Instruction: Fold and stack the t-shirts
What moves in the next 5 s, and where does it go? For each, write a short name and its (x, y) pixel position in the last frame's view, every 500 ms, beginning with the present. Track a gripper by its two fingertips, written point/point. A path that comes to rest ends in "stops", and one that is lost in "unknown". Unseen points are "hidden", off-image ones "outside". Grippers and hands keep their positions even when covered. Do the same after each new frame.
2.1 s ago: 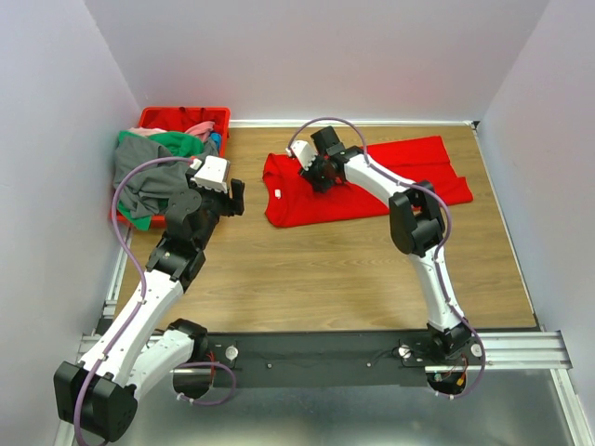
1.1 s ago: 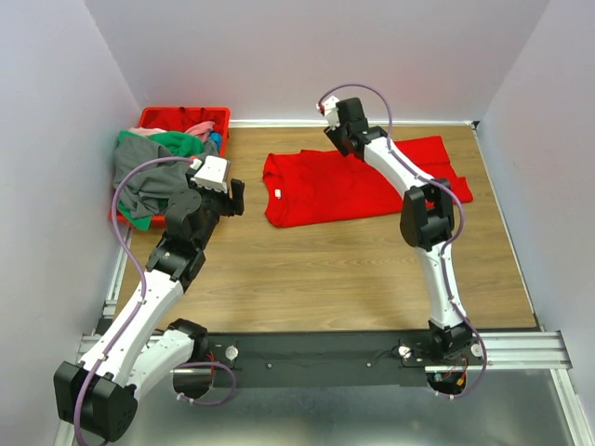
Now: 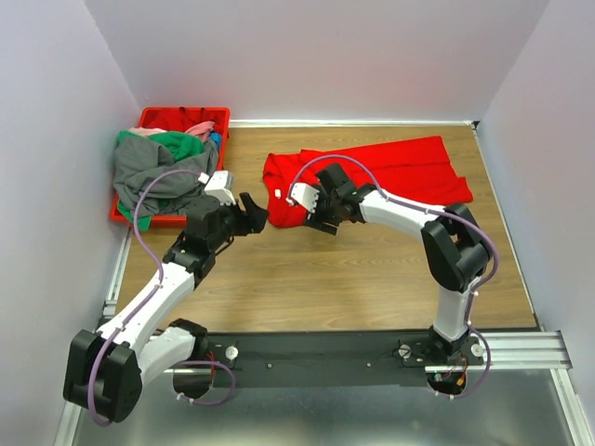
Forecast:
red t-shirt: (363, 183) (360, 186) (348, 201) (333, 215) (333, 215) (333, 215) (333, 215) (333, 215) (335, 216) (346, 224) (351, 229)
robot's left gripper: (247, 212)/(268, 210) (237, 217)/(258, 212) (218, 207)/(242, 203) (215, 207)/(241, 208) stops
robot's right gripper: (321, 228)/(327, 206) (326, 218)/(328, 212) (303, 250)/(304, 245) (314, 235)/(322, 214) (368, 234)/(382, 211) (386, 257)/(397, 231) (386, 258)/(389, 229) (386, 248)/(388, 225) (387, 242)/(388, 233) (395, 247)/(396, 246) (396, 268)/(401, 243)

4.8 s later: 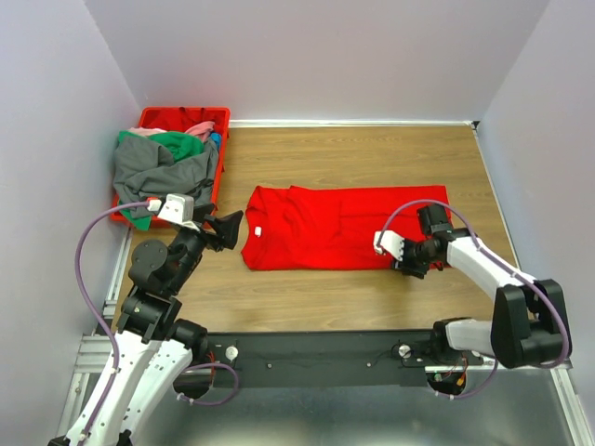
red t-shirt: (351, 229) (351, 229) (351, 229) (350, 227) (354, 205) (363, 189) stops
robot's right gripper: (404, 274)/(406, 260) (357, 223)/(364, 204) (316, 189)/(327, 180) (310, 200)/(315, 195) (316, 171)/(316, 171) (347, 149)/(370, 145) (357, 212)/(374, 189) (374, 257)/(388, 231) (376, 259)/(391, 233) (379, 260)/(395, 235) (381, 247)/(391, 232)

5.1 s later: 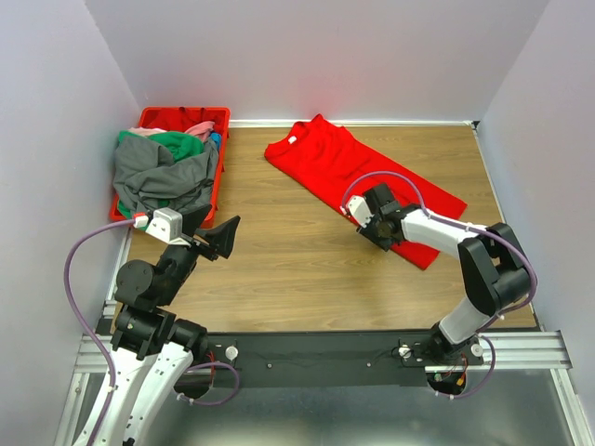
red t-shirt: (363, 189) (363, 189) (349, 211) (347, 217) stops
robot's left gripper: (211, 203)/(239, 214) (212, 204)/(240, 214) (212, 204)/(240, 214) (230, 203)/(256, 220) (293, 235)/(306, 254) (334, 283)/(348, 305) (358, 289)/(370, 308) (351, 300)/(360, 317) (354, 302)/(358, 308) (352, 306)/(352, 306) (352, 310)/(352, 310)
robot's right gripper: (383, 244)/(389, 235) (385, 242)/(385, 241) (343, 267)/(343, 266) (349, 268)/(357, 242) (397, 244)/(417, 227) (406, 235)/(426, 219) (408, 233)/(429, 219) (409, 233)/(430, 220) (407, 234)/(427, 221) (416, 277)/(422, 250) (417, 301)/(413, 278)

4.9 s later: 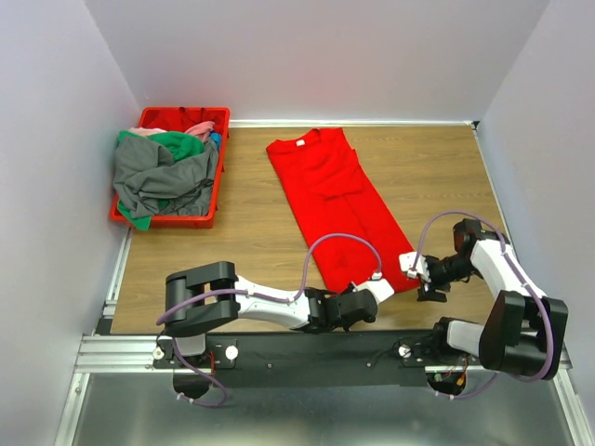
red t-shirt: (344, 218) (343, 220) (341, 211) (339, 202) (334, 192) (332, 188) stops
robot's left gripper: (352, 309)/(352, 309) (353, 312)/(353, 312) (348, 305)/(348, 305) (336, 256)/(336, 256) (318, 204)/(318, 204) (306, 192)/(306, 192) (302, 191)/(306, 193) (269, 148)/(291, 155) (280, 189)/(297, 195) (288, 182)/(304, 188) (292, 189)/(306, 195)
robot's right gripper: (418, 300)/(413, 277) (414, 291)/(411, 275) (411, 279)/(411, 279) (394, 234)/(394, 234) (370, 182)/(370, 182) (357, 167)/(357, 167) (353, 166)/(355, 163) (361, 160)/(379, 151) (361, 174)/(373, 167) (358, 170)/(367, 165) (357, 171)/(364, 167)

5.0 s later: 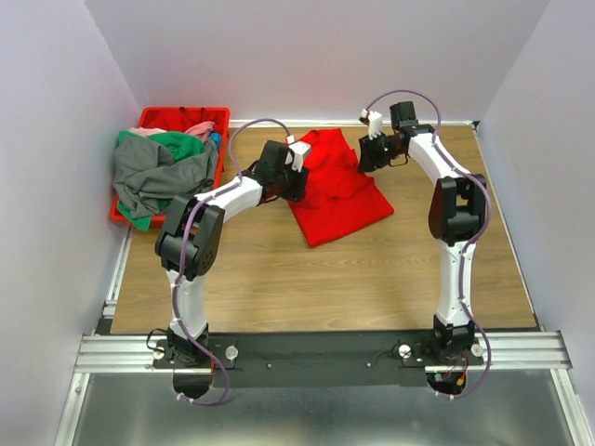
red t-shirt: (331, 187) (331, 187) (331, 187) (331, 187) (331, 187) (331, 187) (334, 190) (348, 205) (360, 215) stops
robot's left gripper: (293, 190)/(305, 195) (304, 191)/(304, 191) (293, 190)/(293, 190) (289, 186)/(289, 186) (270, 175)/(286, 178) (269, 197)/(288, 203) (252, 184)/(280, 198) (323, 223)/(334, 256) (334, 269)/(331, 292) (331, 262)/(329, 278) (328, 263)/(328, 267)
robot's right gripper: (357, 170)/(363, 167) (358, 169)/(359, 169) (360, 157)/(360, 157) (363, 161)/(363, 161) (360, 160)/(373, 157) (380, 209)/(394, 205) (386, 215)/(387, 215) (403, 253)/(403, 253) (413, 269)/(428, 253) (399, 279)/(403, 252) (401, 275)/(404, 250)

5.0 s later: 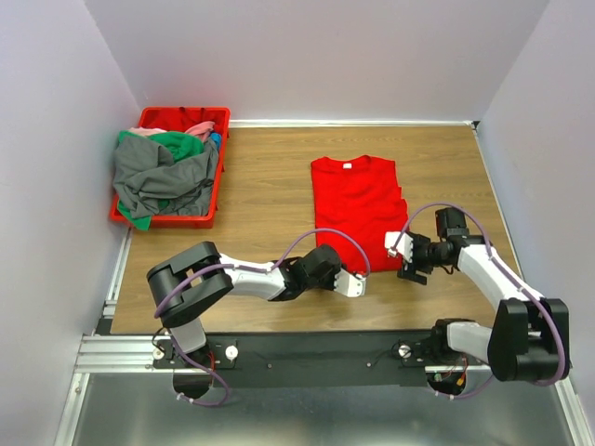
red t-shirt: (360, 215) (358, 214) (363, 231) (366, 230) (368, 210) (367, 195) (365, 185) (363, 177) (361, 174) (358, 173) (356, 178)
robot's left gripper: (328, 263)/(328, 267) (328, 267)/(328, 267) (335, 278)/(335, 278) (333, 262)/(333, 262) (333, 205)/(333, 205) (329, 179)/(329, 179) (328, 163)/(328, 163) (327, 155)/(327, 155) (324, 152)/(324, 152) (318, 154)/(318, 154) (323, 185)/(323, 185)
robot's right gripper: (401, 277)/(404, 251) (401, 254)/(401, 253) (411, 274)/(411, 274) (411, 248)/(411, 248) (404, 191)/(404, 191) (397, 170)/(397, 170) (395, 162)/(395, 162) (391, 157)/(391, 157) (389, 152)/(389, 152) (387, 150)/(387, 150) (392, 178)/(392, 178)

